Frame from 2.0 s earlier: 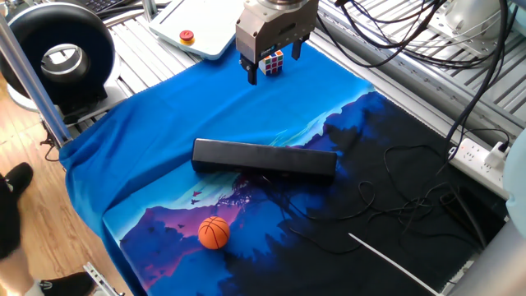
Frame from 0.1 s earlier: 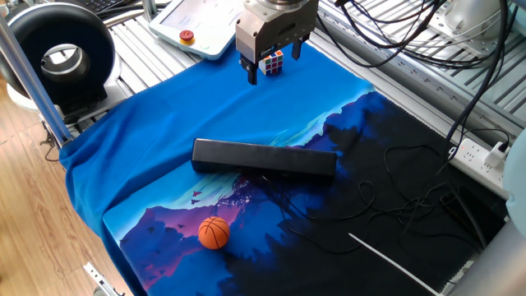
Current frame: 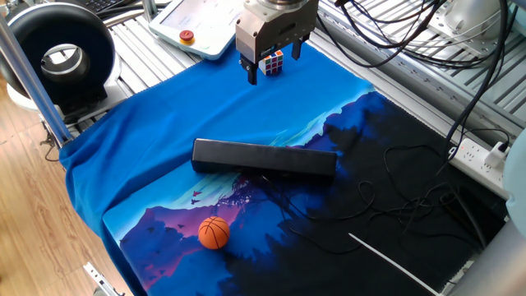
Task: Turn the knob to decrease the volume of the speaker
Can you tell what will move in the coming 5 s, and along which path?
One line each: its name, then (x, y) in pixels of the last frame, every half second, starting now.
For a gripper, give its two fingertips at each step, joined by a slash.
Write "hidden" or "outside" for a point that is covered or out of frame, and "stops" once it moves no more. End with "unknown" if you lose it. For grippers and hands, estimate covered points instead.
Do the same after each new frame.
robot gripper: (253, 83)/(296, 58) (253, 83)/(296, 58) (253, 83)/(296, 58) (254, 86)/(294, 62) (257, 91)/(287, 72) (262, 88)/(282, 74) (270, 83)/(277, 79) (272, 82)/(276, 80) (273, 86)/(277, 84) (274, 90)/(278, 87) (275, 91)/(279, 88)

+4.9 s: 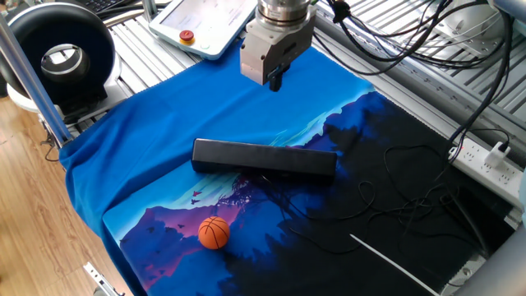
robot gripper: (274, 90)/(278, 88) (281, 93)/(285, 90) (288, 94)/(292, 92) (263, 104)/(266, 101) (247, 119)/(251, 117) (248, 138)/(252, 135) (253, 141)/(257, 139) (256, 142)/(260, 140) (261, 145)/(264, 142) stops

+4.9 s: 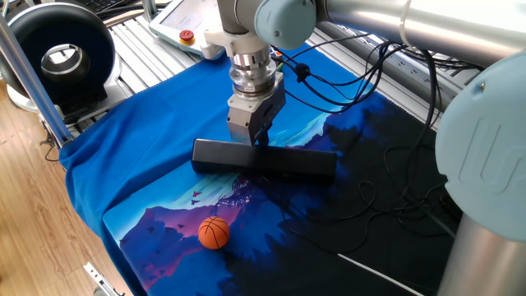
robot gripper: (261, 147)/(265, 145) (262, 148)/(266, 145) (264, 148)/(268, 146) (266, 149)/(270, 146) (268, 149)/(272, 146) (271, 149)/(275, 147) (273, 150)/(277, 148) (273, 146)/(277, 143) (270, 140)/(274, 138) (259, 139)/(262, 136) (257, 144)/(260, 141)

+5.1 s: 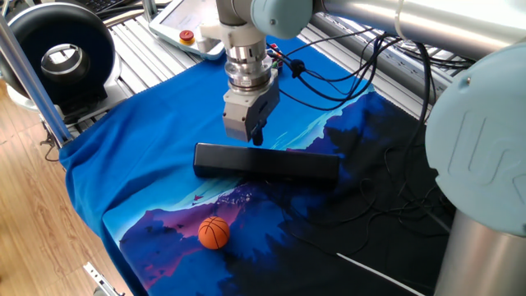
robot gripper: (256, 145)/(260, 142) (258, 147)/(262, 144) (260, 148)/(264, 146) (261, 149)/(264, 146) (261, 150)/(265, 148) (262, 152)/(265, 150) (264, 152)/(267, 150) (264, 152)/(268, 150) (265, 152)/(269, 150) stops

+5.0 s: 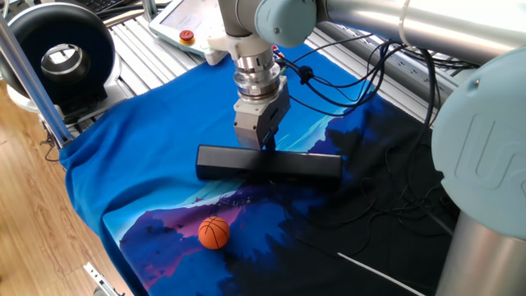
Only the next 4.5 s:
robot gripper: (269, 152)/(272, 150) (270, 152)/(274, 150) (273, 152)/(276, 150) (276, 153)/(279, 150) (277, 153)/(280, 151) (277, 143)/(281, 140) (269, 93)/(273, 90) (250, 69)/(254, 67) (244, 62)/(248, 60) (242, 61)/(247, 59)

